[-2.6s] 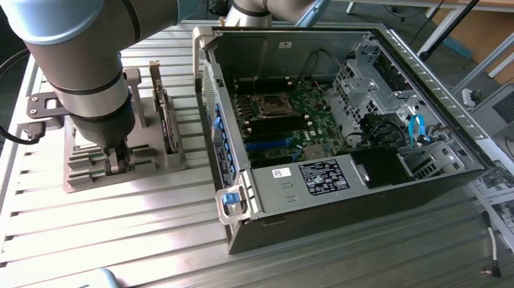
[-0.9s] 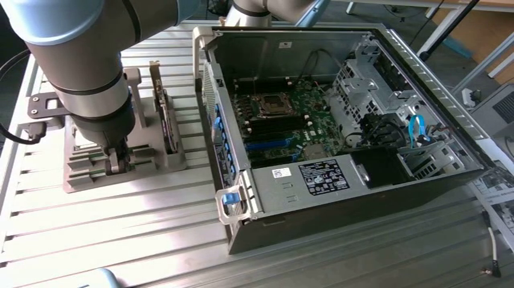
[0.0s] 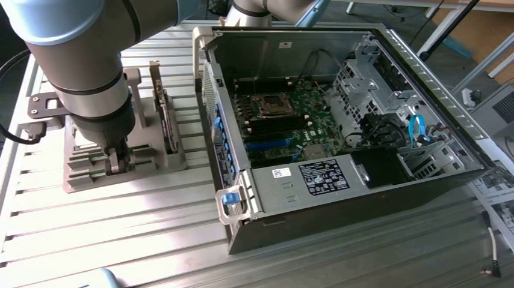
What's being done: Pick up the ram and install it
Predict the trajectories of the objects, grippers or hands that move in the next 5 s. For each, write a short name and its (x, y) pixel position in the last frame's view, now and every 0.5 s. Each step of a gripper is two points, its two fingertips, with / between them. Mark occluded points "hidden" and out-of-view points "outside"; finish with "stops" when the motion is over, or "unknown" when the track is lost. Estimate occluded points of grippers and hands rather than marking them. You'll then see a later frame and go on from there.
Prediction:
black two-finger gripper: (120, 173)/(118, 165) (120, 172)/(118, 166) (120, 171)/(119, 167) (120, 170)/(119, 167) (120, 169)/(119, 166) (119, 168)/(118, 165) (118, 167)/(118, 164) (118, 166)/(117, 163) (118, 165)/(117, 162) stops

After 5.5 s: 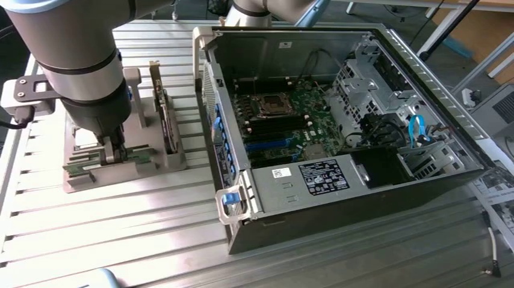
green RAM stick: (108, 162) (106, 159) (105, 157) (103, 155) (101, 151) (97, 146) (94, 140) (89, 131) (84, 124) (80, 117) (76, 109)
black two-finger gripper: (116, 161)/(116, 158) (115, 158)/(114, 155) (114, 156)/(113, 152) (113, 153)/(112, 150) (111, 149)/(110, 146) (109, 143)/(108, 140) (106, 137)/(105, 134) (103, 129)/(102, 126) (99, 121)/(99, 118) (96, 114)/(96, 110) (94, 106)/(93, 103)

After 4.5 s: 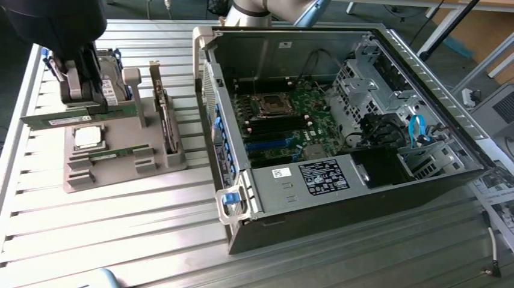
green RAM stick: (80, 117) (76, 109) (69, 100) (68, 94) (70, 92) (72, 89) (74, 87) (77, 85) (87, 84) (98, 84) (111, 83)
black two-finger gripper: (96, 114)/(96, 110) (94, 106)/(93, 103) (89, 96)/(89, 93) (89, 90)/(88, 87) (90, 88)/(90, 85) (92, 85)/(92, 82) (94, 83)/(93, 80) (97, 81)/(96, 78) (107, 80)/(106, 77) (118, 80)/(117, 77) (131, 79)/(130, 76)

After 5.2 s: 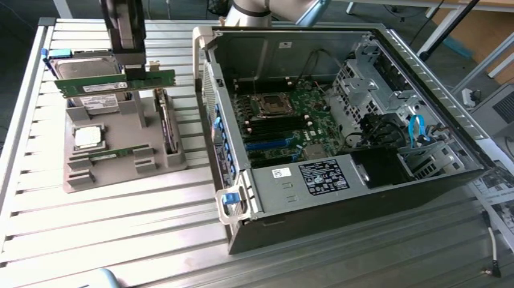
green RAM stick: (116, 83) (130, 83) (144, 82) (158, 82) (172, 81) (185, 80) (197, 80) (211, 79) (224, 78) (234, 78) (245, 77)
black two-finger gripper: (136, 79)/(135, 76) (149, 79)/(149, 75) (163, 78)/(162, 75) (177, 78)/(176, 74) (190, 77)/(190, 74) (203, 77)/(202, 73) (215, 76)/(214, 73) (228, 76)/(227, 72) (241, 75)/(241, 72) (251, 75)/(251, 71) (263, 74)/(262, 71)

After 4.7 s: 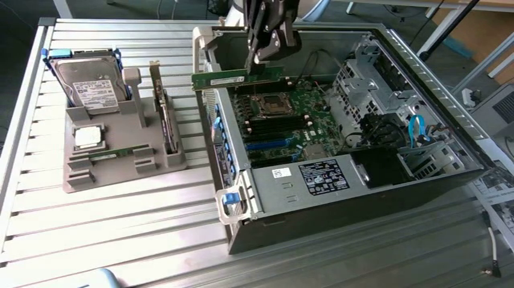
green RAM stick: (238, 78) (250, 77) (262, 77) (273, 77) (283, 76) (291, 76) (295, 76) stops
black two-finger gripper: (255, 74)/(255, 71) (268, 74)/(267, 71) (280, 73)/(279, 70) (291, 73)/(290, 70) (300, 72)/(299, 69) (308, 72)/(308, 69) (313, 72)/(312, 69) stops

